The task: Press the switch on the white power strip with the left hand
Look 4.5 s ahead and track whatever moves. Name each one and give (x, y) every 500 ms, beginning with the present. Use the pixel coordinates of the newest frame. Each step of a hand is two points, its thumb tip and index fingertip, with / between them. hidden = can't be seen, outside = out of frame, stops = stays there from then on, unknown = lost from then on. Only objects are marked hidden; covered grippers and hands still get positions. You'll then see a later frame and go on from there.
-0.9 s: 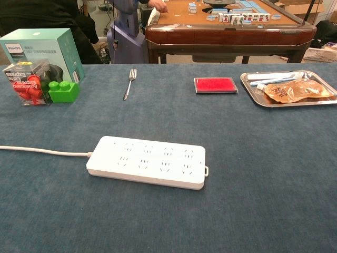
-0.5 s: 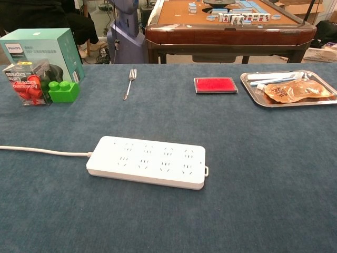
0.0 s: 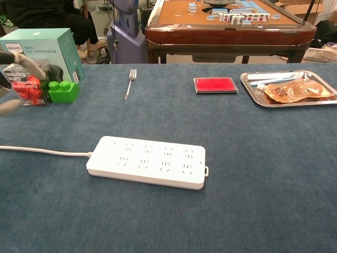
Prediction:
white and black robot hand: (21, 102)/(44, 78) (61, 116)/(87, 106) (79, 134)/(104, 128) (85, 147)/(110, 141) (91, 153)/(114, 148) (89, 155)/(112, 152) (88, 158)/(112, 153) (76, 141)/(100, 133) (27, 111)/(47, 93) outside

